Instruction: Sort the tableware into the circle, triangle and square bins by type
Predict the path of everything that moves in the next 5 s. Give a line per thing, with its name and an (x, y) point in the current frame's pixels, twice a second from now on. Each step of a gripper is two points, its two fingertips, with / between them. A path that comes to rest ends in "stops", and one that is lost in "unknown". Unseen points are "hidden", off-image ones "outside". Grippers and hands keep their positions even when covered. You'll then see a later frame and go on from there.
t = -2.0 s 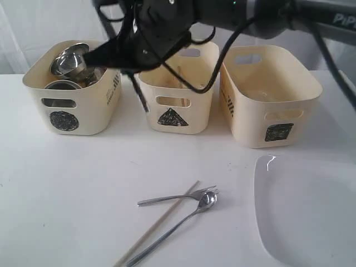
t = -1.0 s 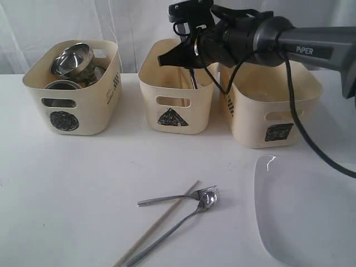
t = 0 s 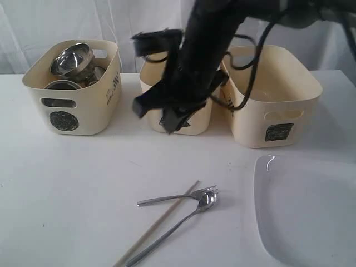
long metal spoon: (175, 227) (175, 227) (175, 227) (175, 227) (175, 228) (176, 222) (174, 200) hidden (181, 70) (175, 81) hidden
wooden chopstick: (156, 225) (156, 225) (156, 225) (156, 225) (152, 222) (144, 217) (146, 221) stops
robot's right gripper: (168, 130)/(173, 128) (153, 235)/(152, 212) (196, 229)/(185, 205) (188, 231)/(182, 207) (192, 236)/(187, 213) (194, 232)/(193, 229) (165, 158)/(164, 154) (164, 11)/(167, 9) (176, 34)/(183, 33) (167, 25)/(175, 24) (155, 155)/(155, 154)

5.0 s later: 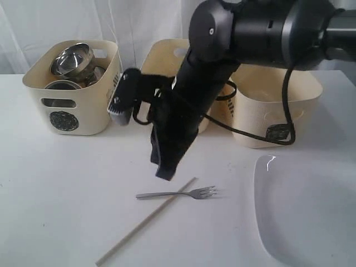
metal fork: (178, 194) (178, 194) (182, 195) (177, 173) (165, 167) (161, 167) stops
robot's right gripper: (157, 160)/(157, 160) (171, 201)/(170, 181) (177, 206)/(176, 189) (178, 189)/(178, 188) (142, 44)/(143, 43) (172, 168)/(178, 151) (168, 173)/(171, 146) (183, 191)/(191, 165) (164, 148)/(170, 140) (167, 150)/(171, 145) (176, 180)/(181, 157)

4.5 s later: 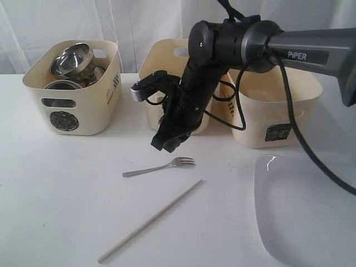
metal fork: (161, 167) (161, 167) (161, 168) (162, 169) (137, 146) (127, 22) (168, 40) hidden hidden hidden hidden
robot's right gripper: (167, 150)/(171, 145) (176, 180)/(181, 157) (176, 173)/(180, 150) (182, 180)/(184, 170) (156, 165)/(159, 153) (145, 42)/(155, 31) (185, 63)/(194, 55) (191, 70)/(202, 60) (178, 94)/(188, 85) (156, 244)/(151, 220) (145, 239)/(141, 214)

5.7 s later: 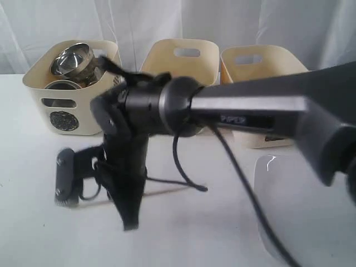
wooden chopstick: (137, 196) (159, 64) (185, 43) (179, 91) (178, 99) stops
white square plate: (319, 214) (319, 214) (319, 214) (319, 214) (319, 214) (319, 214) (319, 214) (319, 214) (313, 217) (297, 223) (278, 230)
robot's right gripper: (123, 201)/(123, 197) (138, 25)/(142, 23) (178, 22)/(181, 21) (214, 4)/(227, 0) (353, 110)/(353, 110) outside (352, 162)/outside (339, 174)/outside (344, 196)/(355, 193) (340, 212)/(345, 211) (317, 192)/(320, 191)

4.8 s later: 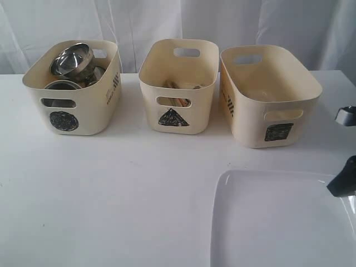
white square plate: (286, 227) (269, 233) (264, 230) (257, 209) (255, 193) (257, 173) (254, 151) (261, 103) (280, 37) (292, 28) (291, 38)
robot's right gripper: (330, 194)/(333, 192) (309, 193)/(311, 191) (299, 189)/(301, 187) (295, 157)/(296, 157) (297, 135)/(299, 134) (301, 116)/(303, 115) (298, 99)/(300, 98) (321, 49)/(323, 48) outside outside outside

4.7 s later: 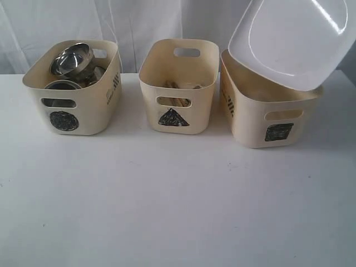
white square plate: (296, 30) (289, 41) (283, 51) (279, 57) (275, 62) stops
robot's right gripper: outside (352, 9)/(354, 9) (318, 15)/(320, 14) (298, 29)/(308, 27) outside outside (312, 32)/(312, 32) (324, 40)/(324, 39) outside outside outside

